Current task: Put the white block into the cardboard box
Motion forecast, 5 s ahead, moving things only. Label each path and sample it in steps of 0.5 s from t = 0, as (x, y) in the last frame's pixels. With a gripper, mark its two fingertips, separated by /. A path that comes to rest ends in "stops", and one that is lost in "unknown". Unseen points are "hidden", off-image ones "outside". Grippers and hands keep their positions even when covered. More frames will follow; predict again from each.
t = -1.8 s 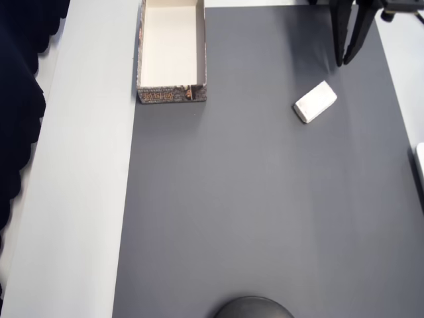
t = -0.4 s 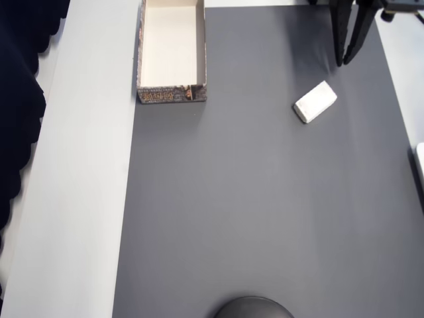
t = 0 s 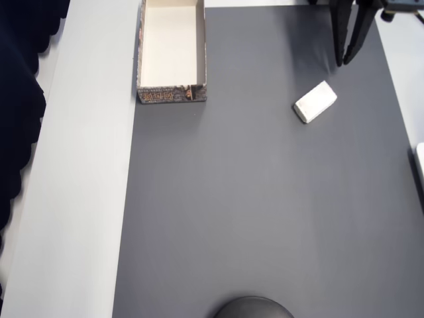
black gripper: (339, 66)/(346, 64) (339, 66)/(346, 64) (339, 57)/(344, 56) (335, 65)/(341, 63) (330, 72)/(337, 71) (327, 78)/(334, 78) (326, 78)/(332, 79) (325, 75)/(330, 78) (319, 74)/(331, 88) (316, 73)/(337, 100) (311, 73)/(332, 101)

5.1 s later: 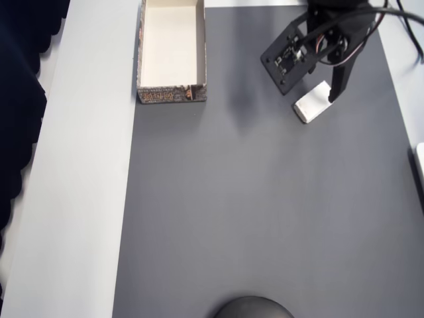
white block: (315, 102) (315, 102) (315, 102) (315, 102) (316, 103) (317, 91) (319, 58) (290, 32) (231, 10) (197, 17) (177, 23)
black gripper: (310, 73)/(331, 101) (308, 80)/(328, 108) (306, 87)/(326, 114) (305, 92)/(325, 119) (306, 97)/(323, 119) (310, 86)/(322, 104) (312, 52)/(325, 71) (284, 24)/(294, 44) (228, 2)/(233, 22) (193, 8)/(201, 28) (173, 14)/(182, 34)

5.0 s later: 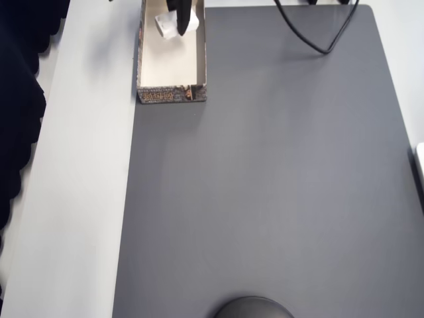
white block: (177, 23) (174, 17) hidden hidden hidden (171, 56) stops
black gripper: (173, 14)/(182, 34) (163, 19)/(185, 22) (161, 34)/(183, 34) (161, 46)/(182, 45) (161, 52)/(182, 51) (158, 53)/(190, 52) (154, 42)/(193, 44) (185, 11)/(216, 23) outside (365, 33)/(372, 30) (362, 47)/(368, 44)

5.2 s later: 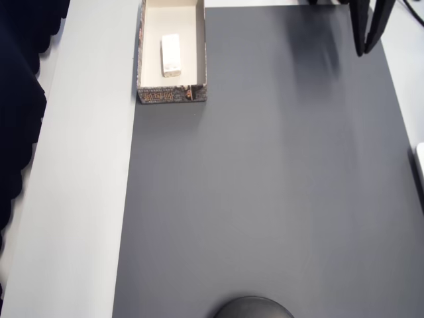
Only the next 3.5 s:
black gripper: (360, 56)/(366, 53) (357, 64)/(363, 62) (352, 66)/(358, 63) (347, 64)/(353, 61) (345, 63)/(351, 60) (343, 62)/(349, 60) (340, 62)/(346, 60) (337, 62)/(344, 60)

